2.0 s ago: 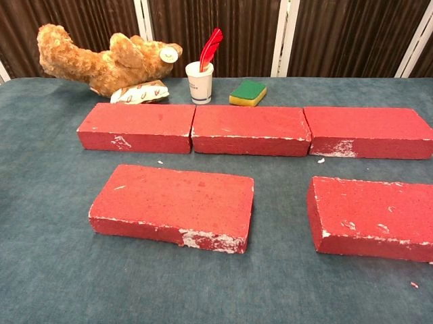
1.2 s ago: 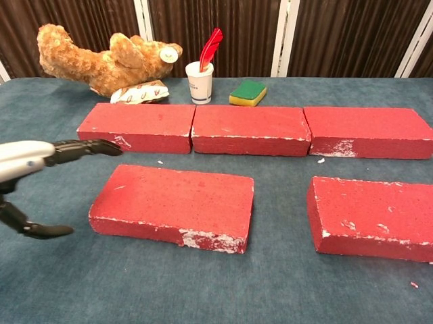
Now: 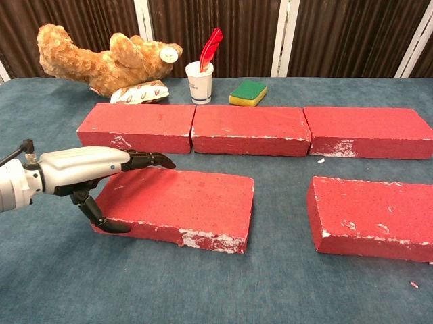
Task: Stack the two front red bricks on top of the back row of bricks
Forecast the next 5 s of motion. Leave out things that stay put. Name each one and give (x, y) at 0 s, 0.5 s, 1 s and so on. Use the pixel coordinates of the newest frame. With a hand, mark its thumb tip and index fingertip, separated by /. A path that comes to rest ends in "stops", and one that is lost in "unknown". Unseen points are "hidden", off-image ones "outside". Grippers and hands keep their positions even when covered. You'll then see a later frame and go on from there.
red brick with large white patch: (173, 207) (177, 205) (173, 171) (171, 107) (185, 97) (194, 109) stops
left robot hand: (130, 229)/(175, 167) (133, 225)/(175, 168) (132, 194)/(168, 133) (134, 134)/(162, 71) (155, 118)/(175, 64) (166, 124)/(190, 80) (169, 125)/(193, 81) (167, 123)/(190, 81) (166, 124)/(189, 84) (164, 126)/(189, 85) (152, 124)/(173, 69)

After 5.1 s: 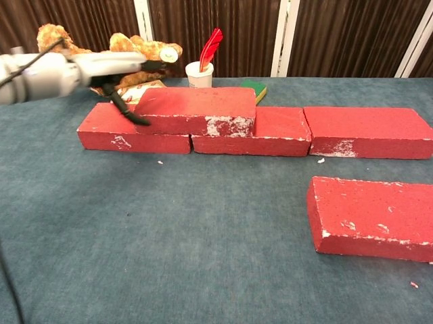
red brick with small white chips: (392, 219) (392, 219) (392, 219) (388, 212) (390, 179) (360, 77) (358, 92) (337, 109) (324, 112) (320, 112) (316, 112)
left robot hand: (150, 124)/(169, 65) (6, 190)/(41, 119) (0, 201)/(20, 130) (0, 205)/(19, 134) outside outside outside outside outside outside outside
right robot hand: outside (432, 243)/(380, 157) (403, 256)/(353, 167) (390, 252)/(340, 171) (390, 215)/(341, 140) (353, 107)/(309, 45) (348, 114)/(312, 63) (330, 130)/(294, 82) (318, 133)/(282, 86) (313, 134)/(278, 88) (310, 135)/(275, 87)

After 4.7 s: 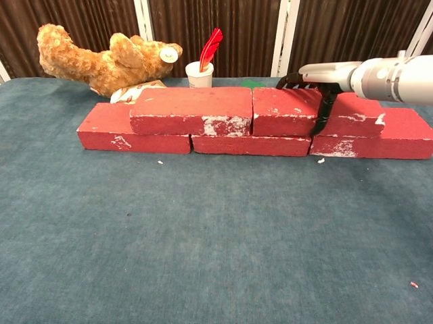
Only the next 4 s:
right robot hand: (311, 134)/(276, 88) (309, 136)/(274, 86) (307, 138)/(273, 87) (310, 134)/(275, 84) (379, 102)/(354, 38) (402, 101)/(395, 88) (389, 110)/(378, 92) (380, 116)/(366, 94) (388, 107)/(372, 91)

